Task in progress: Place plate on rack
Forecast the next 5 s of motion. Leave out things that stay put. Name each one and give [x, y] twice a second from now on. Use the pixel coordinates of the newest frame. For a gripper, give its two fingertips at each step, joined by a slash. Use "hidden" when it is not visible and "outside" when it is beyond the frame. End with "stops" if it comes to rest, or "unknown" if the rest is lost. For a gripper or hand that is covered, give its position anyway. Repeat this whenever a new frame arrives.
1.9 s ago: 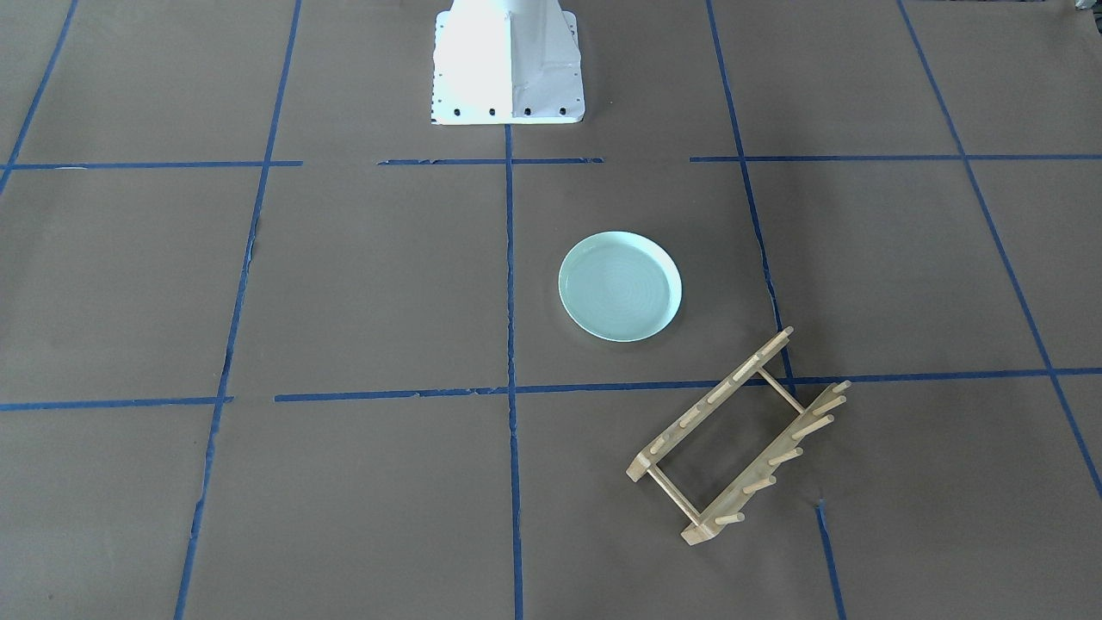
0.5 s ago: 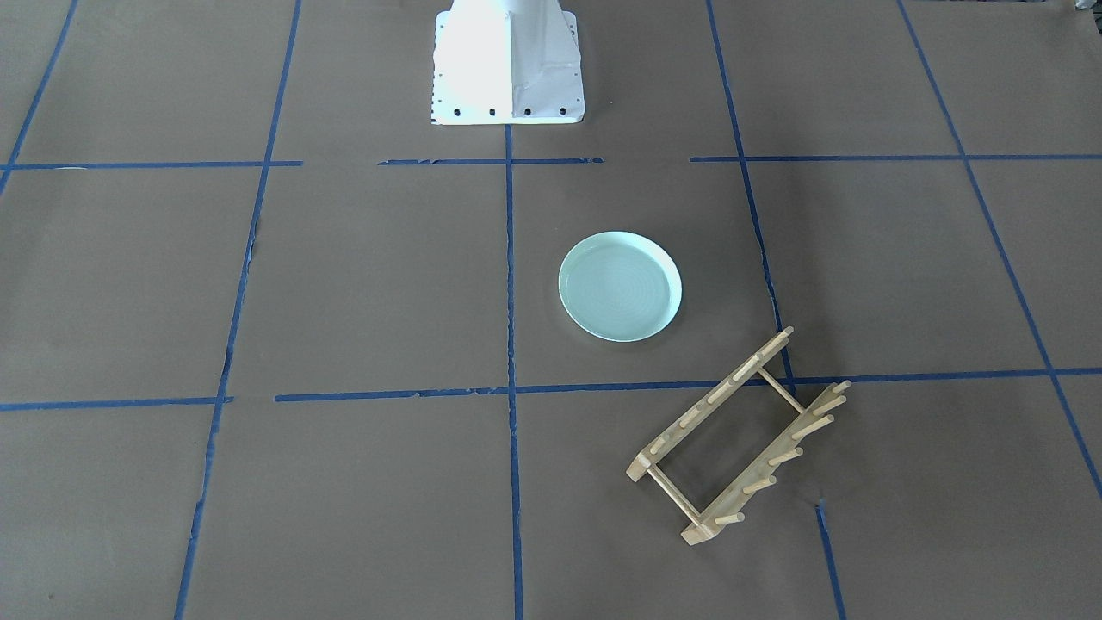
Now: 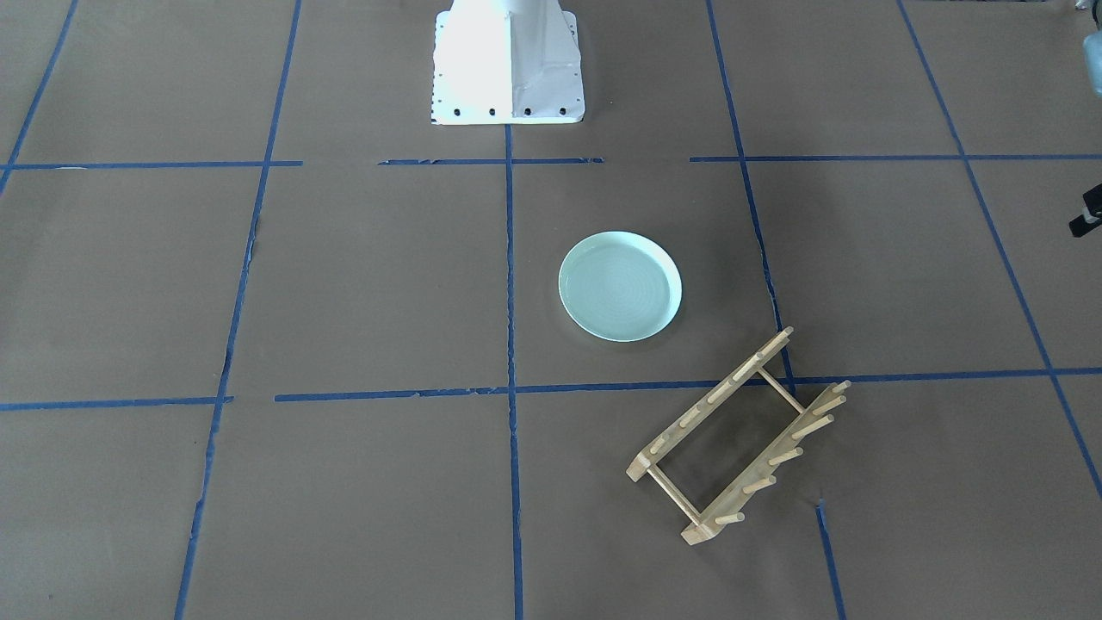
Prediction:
pale green plate: [620, 286] [620, 286] [620, 286] [620, 286] [620, 286] [622, 287] [623, 287] [649, 302] [682, 321] [721, 356] [772, 426]
robot's left gripper: outside/[1078, 232] [943, 255]/[883, 254] [715, 264]/[655, 274] [610, 297]/[552, 312] [593, 298]/[541, 312] [584, 300]/[550, 309] [573, 302]/[562, 305] [576, 310]/[574, 310] [628, 298]/[627, 298] [721, 338]/[721, 338] [782, 406]/[782, 405]

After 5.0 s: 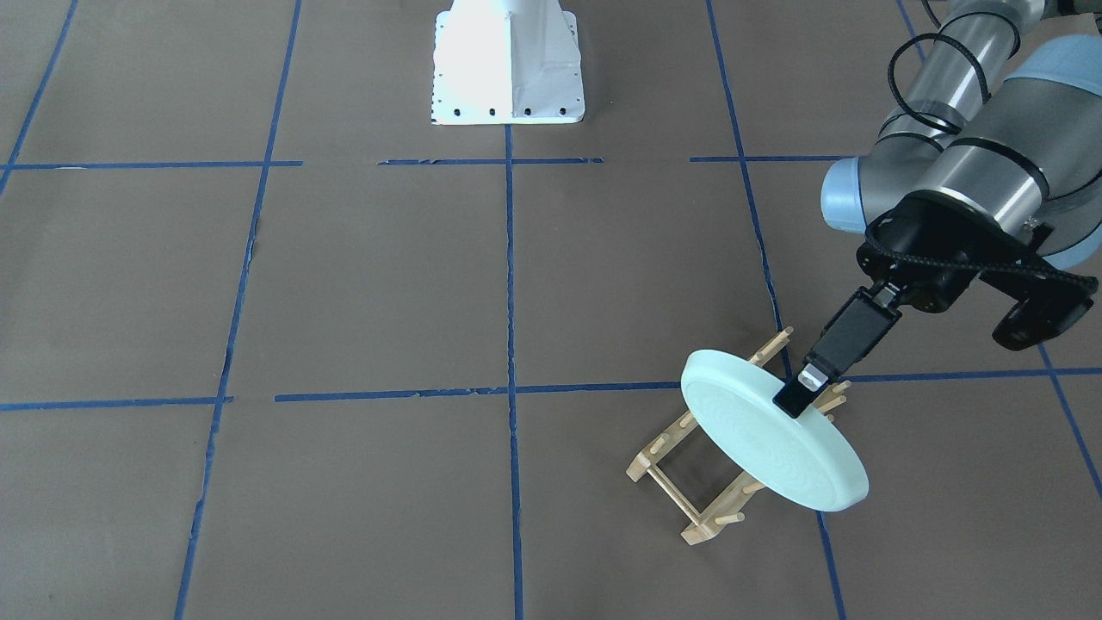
pale green plate: [775, 431] [762, 443] [748, 449] [731, 443] [721, 454] [716, 465] stops
robot's left gripper: [783, 411]/[784, 410] [777, 446]/[777, 446] [750, 430]/[750, 430] [722, 422]/[721, 422] [722, 429]/[721, 429] [743, 434]/[732, 430] [873, 380]/[834, 370] [1019, 349]/[962, 335] outside/[1089, 292] outside outside

